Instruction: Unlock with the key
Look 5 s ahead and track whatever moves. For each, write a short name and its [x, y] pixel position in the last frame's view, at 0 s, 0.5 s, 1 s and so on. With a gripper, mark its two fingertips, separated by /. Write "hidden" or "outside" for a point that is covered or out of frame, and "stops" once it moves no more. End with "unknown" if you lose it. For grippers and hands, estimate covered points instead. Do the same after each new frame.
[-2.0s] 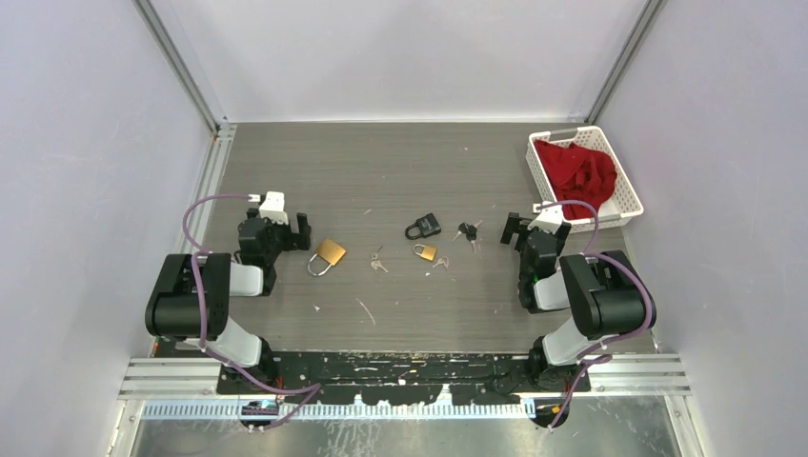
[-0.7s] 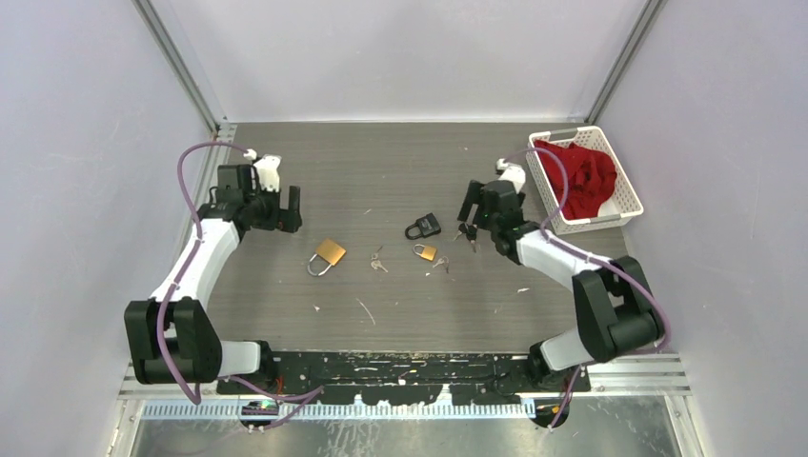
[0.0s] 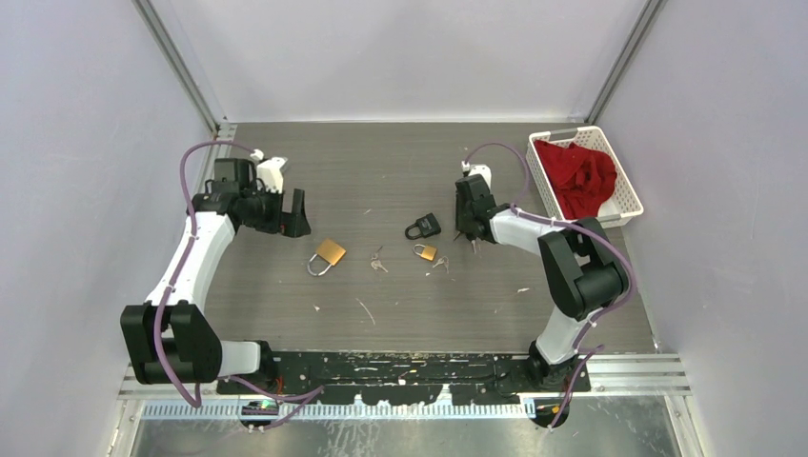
bunch of black-headed keys: [468, 232] [467, 234] [461, 237] [451, 231] [423, 232] [404, 232] [402, 230] [398, 229] [389, 231] [383, 255] [381, 258]
robot's left gripper: [278, 223]/[309, 229] [278, 225]/[308, 233] [320, 223]/[344, 237] [375, 225]/[398, 230] [396, 232]/[410, 229] [391, 228]/[394, 227] [389, 231]/[393, 229] [387, 234]/[388, 233] [377, 234]/[377, 234] [369, 258]/[369, 258] [370, 254]/[370, 255]
robot's right gripper: [463, 221]/[475, 221] [468, 224]/[469, 224] [460, 230]/[461, 230] [459, 221]/[459, 221] [421, 223]/[422, 223] [410, 222]/[411, 222] [408, 220]/[408, 220] [403, 219]/[404, 219] [384, 221]/[412, 214] [385, 236]/[392, 226] [381, 258]/[383, 251]

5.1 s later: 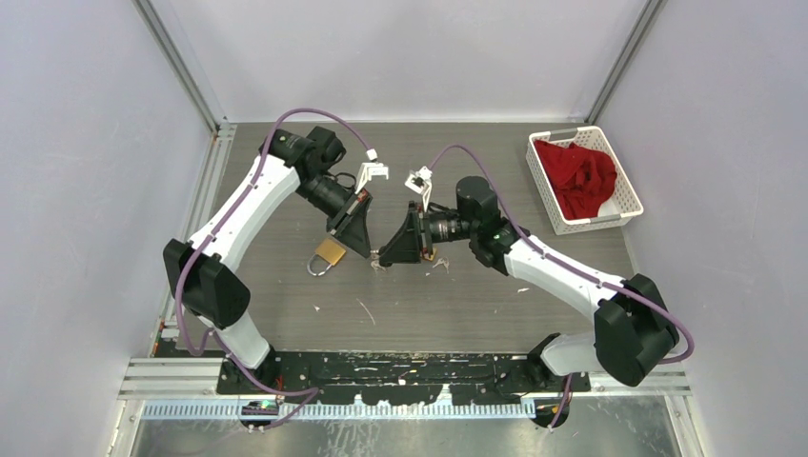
bunch of black-headed keys: [381, 258] [381, 259] [385, 259] [383, 254] [382, 258] [379, 257] [365, 247] [369, 227] [372, 207] [371, 206] [372, 213]
robot's left gripper: [371, 254]/[371, 254] [368, 250]/[373, 257] [372, 253]/[376, 258] [374, 260]/[375, 261] [373, 259]/[374, 260] [372, 256]/[373, 256] [344, 250]/[344, 251] [361, 209]/[360, 210] [361, 191]/[361, 191] stops
robot's right gripper: [380, 258]/[382, 252] [382, 252]/[383, 249] [383, 250]/[384, 247] [381, 246]/[382, 243] [379, 247]/[380, 244] [378, 248]/[379, 245] [385, 214]/[393, 206] [369, 204]/[374, 208] [372, 207]/[371, 213] [386, 192]/[392, 191] [376, 199]/[376, 199]

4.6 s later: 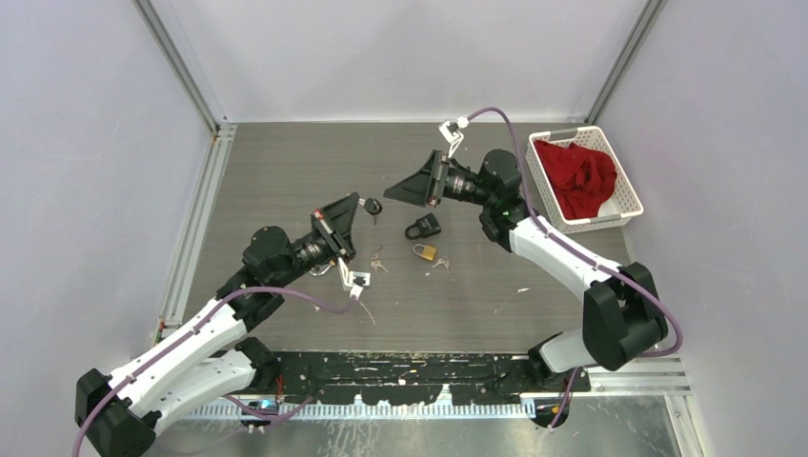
bunch of black-headed keys: [372, 207] [372, 215] [372, 223] [371, 227] [370, 232] [371, 234] [372, 230] [371, 225] [376, 220] [401, 212] [460, 205]
robot's left gripper: [358, 195]/[358, 195] [359, 197]/[358, 198] [358, 209]/[358, 210] [359, 212]/[359, 213] [360, 215]/[359, 215] [361, 216]/[361, 216] [361, 209]/[360, 209] [360, 207]/[360, 207] [361, 202]/[355, 208] [340, 190]/[341, 234] [367, 218]/[380, 251]
robot's right gripper: [384, 193]/[389, 192] [374, 198]/[374, 198] [362, 205]/[361, 205] [380, 230]/[378, 228] [361, 218]/[362, 213] [365, 230]/[365, 228] [367, 222]/[367, 222] [367, 221]/[368, 221] [369, 218]/[369, 219] [385, 215]/[386, 214] [475, 200]/[477, 200]

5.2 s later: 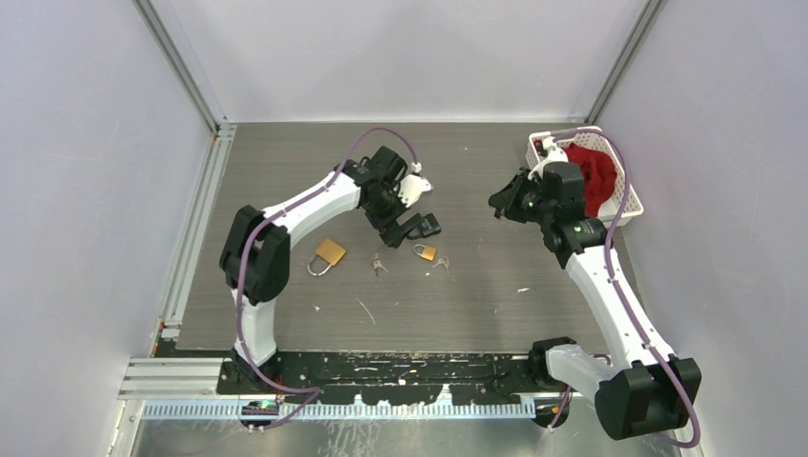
black padlock: [423, 227] [423, 227] [423, 227] [423, 227] [422, 227] [422, 227] hidden [359, 235] [356, 219] [352, 215] [348, 216]
bunch of black-headed keys: [496, 205] [494, 210] [492, 212] [490, 213] [489, 213] [489, 213] [462, 215] [437, 213] [414, 213] [396, 223] [385, 232]
robot's left gripper: [381, 219]/[399, 245] [408, 214]/[427, 238] [415, 220]/[431, 243] [423, 213]/[437, 235] [418, 217]/[431, 238] [419, 218]/[427, 233] [365, 195]/[367, 216] [360, 218]/[359, 241] [361, 206]/[360, 227] [348, 198]/[346, 218] [350, 203]/[347, 222]
robot's right gripper: [491, 199]/[493, 200] [492, 207]/[494, 208] [489, 208]/[491, 209] [487, 209]/[489, 209] [487, 208]/[489, 209] [486, 208]/[488, 209] [458, 210]/[460, 210] [432, 211]/[434, 211] [417, 218]/[418, 217] [387, 230]/[389, 229] [384, 232]/[386, 231]

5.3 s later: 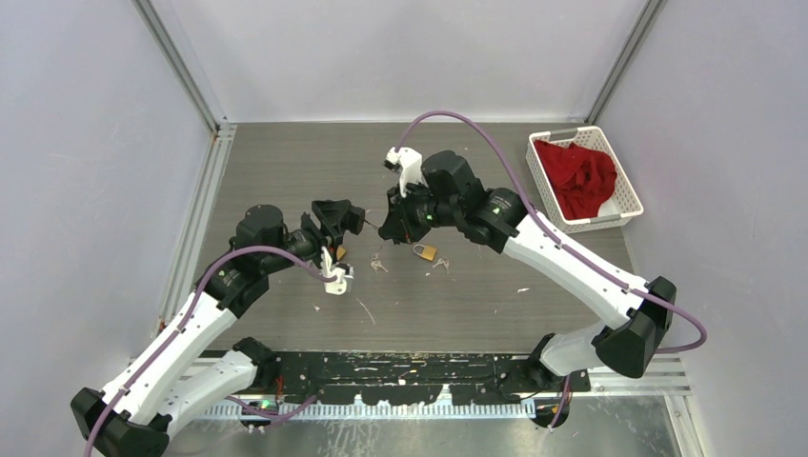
bunch of black-headed keys: [384, 232] [381, 232] [377, 232] [373, 231] [370, 231] [368, 232] [366, 232] stops
robot's right gripper: [382, 233]/[383, 231] [378, 233]/[380, 232] [374, 233]/[376, 231] [369, 230]/[371, 228] [367, 229]/[369, 227] [366, 229]/[368, 227] [365, 230]/[367, 229] [363, 227]/[365, 226] [364, 234]/[366, 232] stops

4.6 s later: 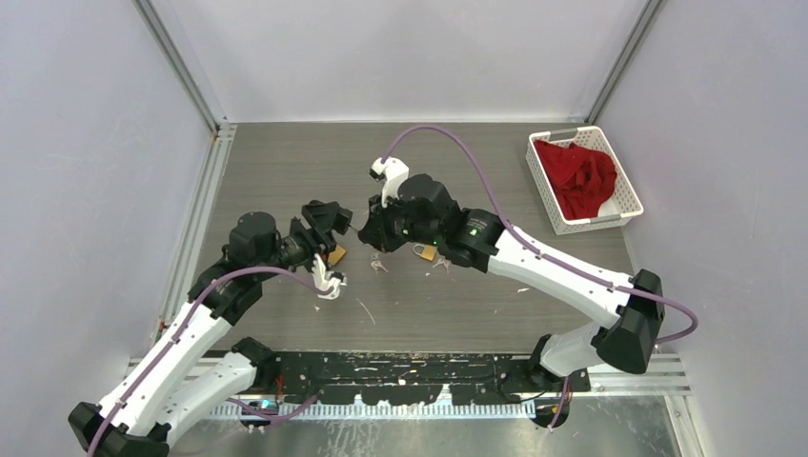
black padlock: [337, 217] [334, 216] [332, 216] [332, 213] [342, 217] [341, 223] [348, 232] [356, 240] [360, 246] stops
bunch of black-headed keys: [364, 235] [361, 235] [359, 235] [359, 234] [370, 240] [371, 245] [379, 251] [388, 258] [399, 261] stops
robot's left gripper: [340, 207]/[336, 224] [338, 210]/[333, 227] [337, 207]/[332, 224] [337, 203]/[334, 221] [346, 207]/[344, 224] [350, 217]/[344, 230] [345, 217]/[341, 232] [351, 225]/[350, 242] [360, 234]/[358, 252] stops
robot's right gripper: [362, 233]/[364, 231] [358, 236]/[360, 235] [355, 233]/[358, 232] [355, 231]/[357, 230] [367, 236]/[368, 235] [368, 242]/[370, 241] [363, 243]/[365, 242] [372, 249]/[374, 247] [402, 257]/[404, 255] [398, 254]/[400, 252] [391, 259]/[393, 257]

